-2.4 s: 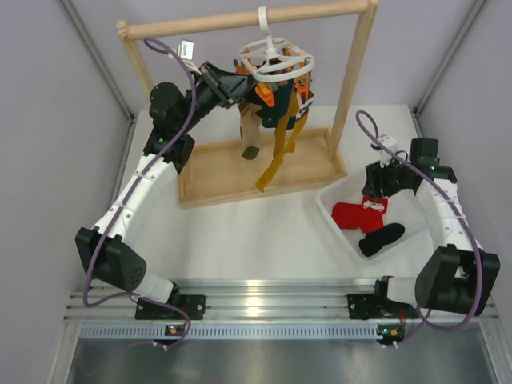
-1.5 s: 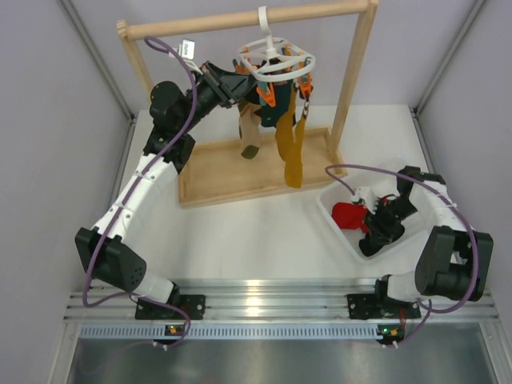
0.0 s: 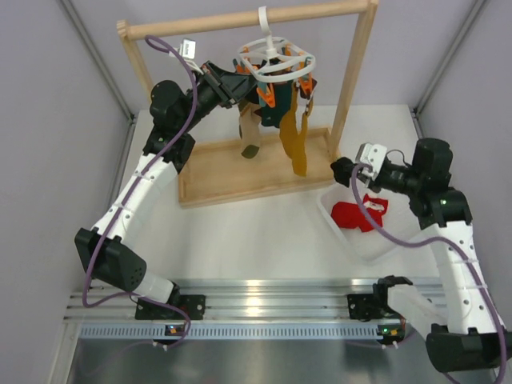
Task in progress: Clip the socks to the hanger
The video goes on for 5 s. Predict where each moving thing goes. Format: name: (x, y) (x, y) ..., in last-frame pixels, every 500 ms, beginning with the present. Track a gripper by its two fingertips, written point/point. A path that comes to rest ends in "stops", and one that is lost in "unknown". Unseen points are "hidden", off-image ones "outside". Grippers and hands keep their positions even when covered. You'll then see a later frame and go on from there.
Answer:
black sock: (343, 171) (310, 167) (277, 162) (262, 137) (274, 123) (273, 117) (271, 114) (271, 113) (270, 112) (267, 109) (265, 106)
robot's right gripper: (344, 168)/(344, 167) (306, 152)/(307, 151) (281, 151)/(281, 150) (265, 135)/(266, 134) (281, 119)/(282, 118) (282, 112)/(283, 111) (278, 114)/(278, 113) (282, 107)/(282, 107) (281, 104)/(281, 103) (277, 101)/(277, 100) (276, 100)/(277, 99)

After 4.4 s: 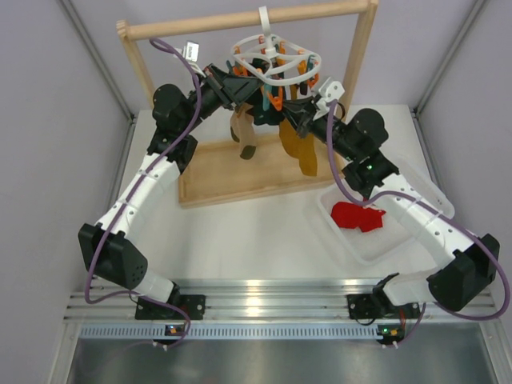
robot's left gripper: (262, 80)/(262, 80) (262, 81)/(263, 81) (261, 87)/(266, 85) (252, 94)/(261, 90) (239, 94)/(249, 95) (238, 93)/(248, 96) (237, 92)/(247, 95) (248, 99)/(258, 99) (248, 96)/(257, 96) (241, 94)/(252, 94) (237, 92)/(247, 92)
robot's right gripper: (277, 101)/(278, 100) (276, 100)/(277, 99) (277, 100)/(278, 99) (278, 101)/(280, 98) (285, 132)/(292, 124) (260, 137)/(266, 127) (264, 110)/(277, 100) (271, 89)/(290, 77) (262, 88)/(278, 74) (262, 88)/(266, 83) (262, 91)/(266, 86)

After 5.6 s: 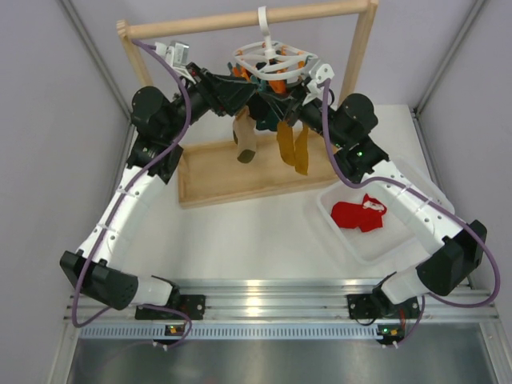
robot's left gripper: (245, 79)/(257, 83) (250, 78)/(264, 83) (255, 76)/(268, 81) (261, 78)/(269, 81) (262, 79)/(269, 81) (262, 80)/(268, 81) (261, 80)/(266, 80) (260, 81)/(265, 81) (247, 85)/(258, 85) stops
robot's right gripper: (263, 90)/(266, 86) (262, 91)/(266, 87) (263, 91)/(266, 87) (263, 91)/(267, 87) (265, 97)/(277, 84) (274, 100)/(282, 92) (278, 105)/(281, 101) (269, 109)/(271, 106) (264, 107)/(269, 101) (258, 102)/(268, 89) (257, 100)/(268, 86)

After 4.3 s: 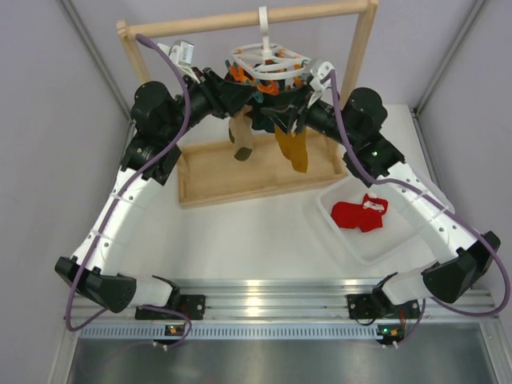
robot's left gripper: (245, 86)/(255, 86) (246, 86)/(256, 86) (249, 84)/(258, 84) (249, 81)/(260, 82) (255, 79)/(264, 78) (260, 77)/(263, 77) (263, 78)/(264, 78) stops
robot's right gripper: (262, 108)/(271, 96) (256, 100)/(267, 86) (259, 93)/(266, 85) (260, 91)/(263, 87) (260, 91)/(263, 87) (261, 91)/(264, 87) (270, 123)/(284, 105) (337, 170)/(348, 160) (383, 197)/(394, 197) (378, 205)/(391, 207) (377, 202)/(382, 203)

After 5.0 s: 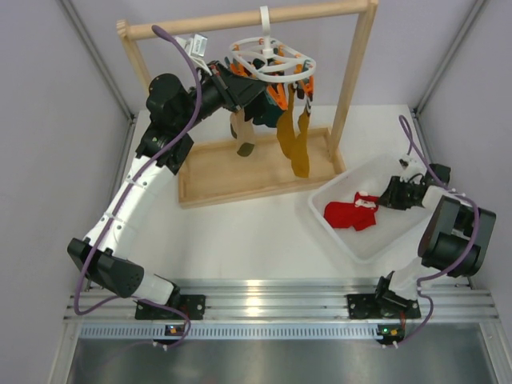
red sock with white pattern: (351, 210) (351, 210) (351, 210) (351, 210) (350, 209) (341, 195) (332, 181) (304, 173) (285, 147) (282, 148) (279, 146)
robot's right gripper: (377, 202)/(381, 203) (376, 196)/(385, 196) (372, 197)/(381, 197) (369, 196)/(375, 197) (370, 199)/(373, 199) (378, 175)/(379, 175) (358, 141)/(358, 141) (310, 144)/(310, 143) (295, 119)/(295, 118) (293, 114)/(294, 113) (289, 116)/(289, 115)

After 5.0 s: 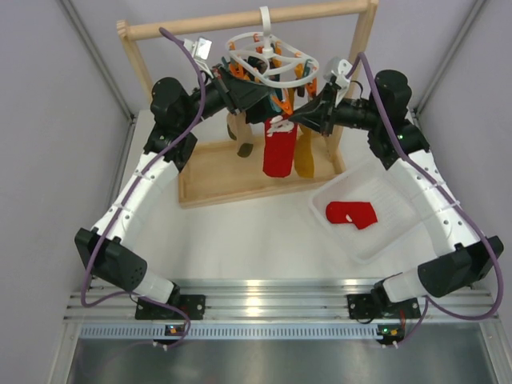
black sock: (258, 107) (258, 107) (258, 107) (258, 107) (258, 107) (257, 106) (253, 102) (249, 102) (242, 98) (244, 100) (247, 102)
red sock with white pattern: (279, 146) (274, 143) (272, 142) (275, 142) (277, 141) (276, 139) (273, 134) (265, 131) (259, 132) (261, 132) (266, 133)
robot's left gripper: (271, 87)/(271, 88) (273, 89)/(273, 89) (273, 90)/(273, 90) (273, 91)/(273, 91) (273, 91)/(273, 91) (272, 96)/(278, 98) (254, 97)/(261, 98) (244, 99)/(251, 101) (239, 101)/(247, 107) (237, 99)/(245, 104) (235, 94)/(243, 96)
robot's right gripper: (288, 116)/(289, 115) (282, 116)/(283, 115) (280, 112)/(280, 111) (280, 108)/(280, 107) (279, 106)/(279, 105) (279, 105)/(279, 104) (279, 112)/(282, 101) (285, 125)/(291, 108) (269, 123)/(276, 103) (263, 115)/(270, 98) (262, 122)/(271, 106)

